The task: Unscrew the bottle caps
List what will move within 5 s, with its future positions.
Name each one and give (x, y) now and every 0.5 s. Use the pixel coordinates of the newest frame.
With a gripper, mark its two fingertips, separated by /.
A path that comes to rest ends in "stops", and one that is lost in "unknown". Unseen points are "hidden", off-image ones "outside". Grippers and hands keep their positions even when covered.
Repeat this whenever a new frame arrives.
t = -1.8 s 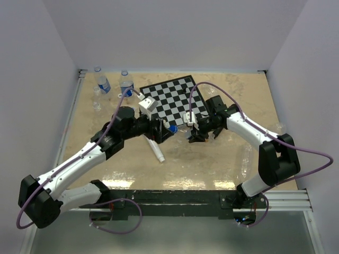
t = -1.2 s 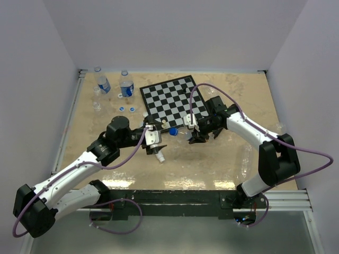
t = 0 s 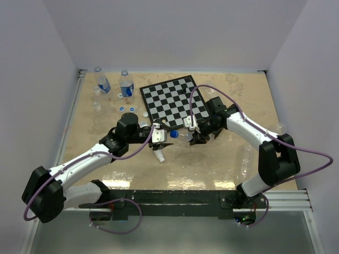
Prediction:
Pepsi-labelled plastic bottle: (195, 136) (195, 136) (195, 136) (195, 135) (195, 135) (195, 135) (190, 136) (185, 138) (184, 139) (184, 134) (183, 132)
blue bottle cap: (174, 134) (174, 134) (174, 133) (174, 131) (171, 132) (175, 153) (180, 165) (181, 168) stops
robot's left gripper: (172, 129)/(173, 143) (174, 131)/(175, 139) (171, 129)/(174, 134) (171, 132)/(175, 131) (167, 124)/(171, 125) (161, 122)/(172, 132) (162, 125)/(170, 138) (167, 129)/(176, 143) (178, 129)/(181, 135) (182, 123)/(185, 128) (180, 123)/(183, 129)
robot's right gripper: (190, 144)/(188, 138) (190, 144)/(188, 138) (189, 143)/(187, 137) (190, 143)/(188, 137) (189, 144)/(188, 138) (189, 144)/(188, 138) (189, 145)/(187, 139) (182, 147)/(180, 142) (183, 148)/(180, 143) (184, 148)/(178, 135) (183, 137)/(179, 125)

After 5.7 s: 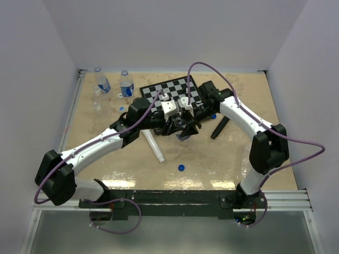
Pepsi-labelled plastic bottle: (183, 131) (204, 108) (225, 86) (232, 78) (231, 82) (230, 84) (231, 86) stops
robot's left gripper: (181, 122)/(183, 128) (171, 107)/(180, 124) (152, 114)/(165, 132) (150, 118)/(163, 135) (151, 118)/(163, 135) (151, 119)/(163, 136) (151, 119)/(163, 136) (151, 119)/(163, 136) (151, 119)/(163, 136) (146, 114)/(159, 131) (125, 107)/(145, 118)
robot's right gripper: (180, 136)/(177, 128) (185, 130)/(184, 123) (219, 91)/(223, 85) (227, 73)/(233, 70) (226, 80)/(232, 78) (225, 82)/(233, 79) (223, 86)/(234, 82) (225, 83)/(236, 77) (232, 75)/(246, 67) (233, 83)/(246, 66) (182, 159)/(178, 147)

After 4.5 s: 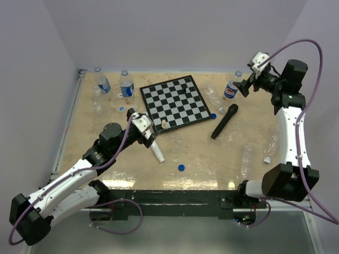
blue bottle cap: (181, 168) (181, 168) hidden hidden hidden hidden hidden hidden hidden hidden (242, 104)
robot's left gripper: (146, 114)/(159, 131) (125, 107)/(145, 118) (115, 106)/(136, 115) stops
robot's right gripper: (233, 83)/(246, 66) (182, 159)/(178, 147) (180, 169)/(173, 159) (181, 171)/(175, 161) (184, 173)/(178, 163) (184, 171)/(179, 162) (184, 169)/(180, 162) (196, 155)/(194, 150) (243, 121)/(246, 118) (245, 102)/(250, 100) (240, 101)/(247, 100)

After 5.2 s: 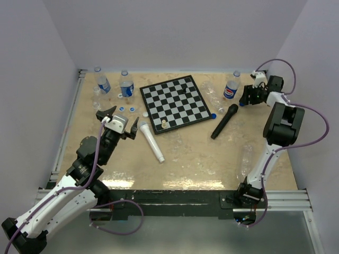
clear unlabelled plastic bottle: hidden (274, 142) (274, 142) (274, 142) (274, 141) (267, 136) (228, 123) (196, 134) (179, 138) (179, 133) (177, 131)
white bottle cap: hidden hidden (267, 160) (267, 160) (267, 160) hidden (251, 131) hidden hidden hidden (199, 123)
robot's left gripper: (117, 106)/(138, 116) (117, 106)/(138, 117) (117, 107)/(138, 119) (118, 108)/(139, 119) (118, 108)/(139, 119) (121, 109)/(141, 121) (143, 115)/(158, 129) (170, 132)/(179, 139) (180, 141)/(184, 145) (172, 133)/(177, 140) (162, 131)/(166, 142)
robot's right gripper: (240, 101)/(248, 99) (252, 103)/(262, 98) (275, 129)/(296, 126) (271, 140)/(291, 140) (264, 143)/(281, 144) (268, 131)/(276, 130) (217, 128)/(219, 120) (193, 143)/(191, 134) (188, 144)/(186, 136) (194, 135)/(193, 119) (200, 132)/(200, 116)

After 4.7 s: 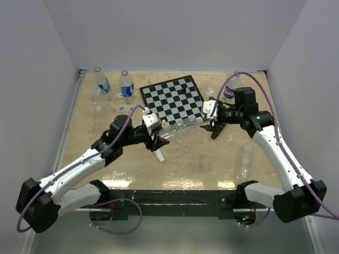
clear unlabelled plastic bottle: (178, 129) (176, 132) (175, 134) (174, 134) (174, 135) (175, 137) (173, 140) (169, 141) (165, 142) (161, 140) (157, 138)
white bottle cap: (200, 120) (199, 124) hidden hidden hidden hidden hidden hidden hidden hidden (172, 129)
robot's left gripper: (165, 131)/(169, 141) (162, 132)/(166, 143) (162, 135)/(165, 146) (162, 134)/(165, 145) (164, 134)/(167, 146) (164, 135)/(167, 147) (166, 127)/(171, 146) (178, 136)/(180, 150) (180, 143)/(180, 149) (158, 138)/(161, 147) (156, 133)/(160, 142)
robot's right gripper: (200, 127)/(201, 109) (200, 135)/(199, 122) (199, 137)/(197, 125) (198, 137)/(196, 123) (194, 136)/(194, 120) (196, 136)/(194, 129) (197, 137)/(195, 130) (193, 137)/(190, 130) (192, 138)/(190, 130) (193, 135)/(193, 112) (177, 145)/(174, 132)

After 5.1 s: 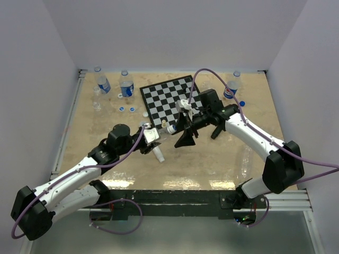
white bottle cap: (172, 129) (173, 130) (173, 131) (174, 134) (175, 135) stops
robot's right gripper: (175, 146)/(171, 134) (173, 137)/(171, 128) (173, 134)/(172, 128) (173, 134)/(173, 129) (177, 138)/(174, 132) (180, 141)/(174, 126) (181, 139)/(180, 124) (178, 140)/(177, 129) (176, 139)/(175, 131) (176, 138)/(176, 131) (178, 137)/(176, 133)

